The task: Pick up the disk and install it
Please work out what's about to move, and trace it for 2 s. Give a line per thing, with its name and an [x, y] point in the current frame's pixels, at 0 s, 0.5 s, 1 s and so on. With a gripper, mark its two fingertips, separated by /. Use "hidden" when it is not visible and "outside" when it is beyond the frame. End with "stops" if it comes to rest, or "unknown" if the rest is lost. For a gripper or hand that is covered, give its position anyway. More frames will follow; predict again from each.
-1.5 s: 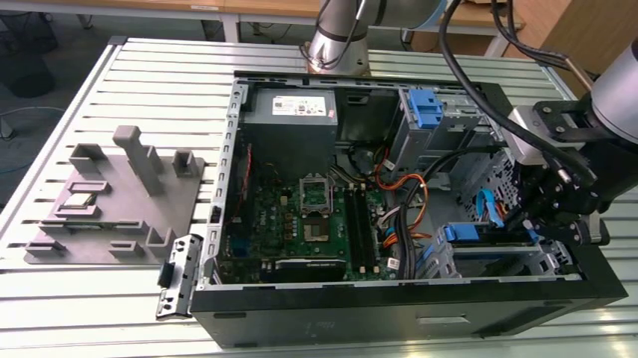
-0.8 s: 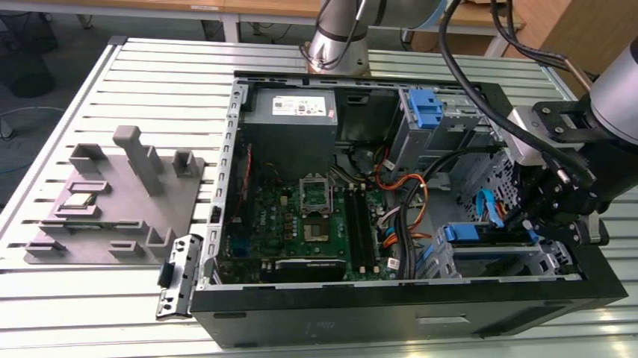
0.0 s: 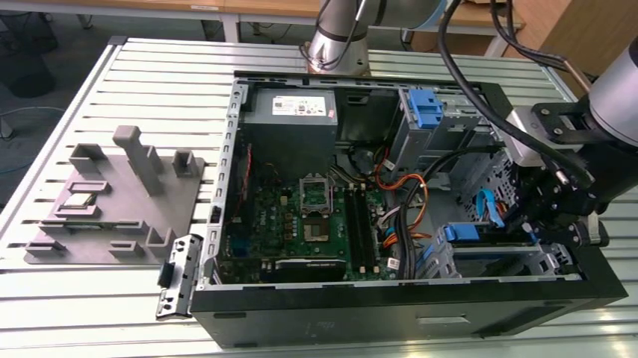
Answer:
black robot gripper: [505, 229]/[502, 223] [509, 226]/[506, 219] [513, 224]/[509, 215] [518, 222]/[512, 211] [522, 219]/[516, 207]

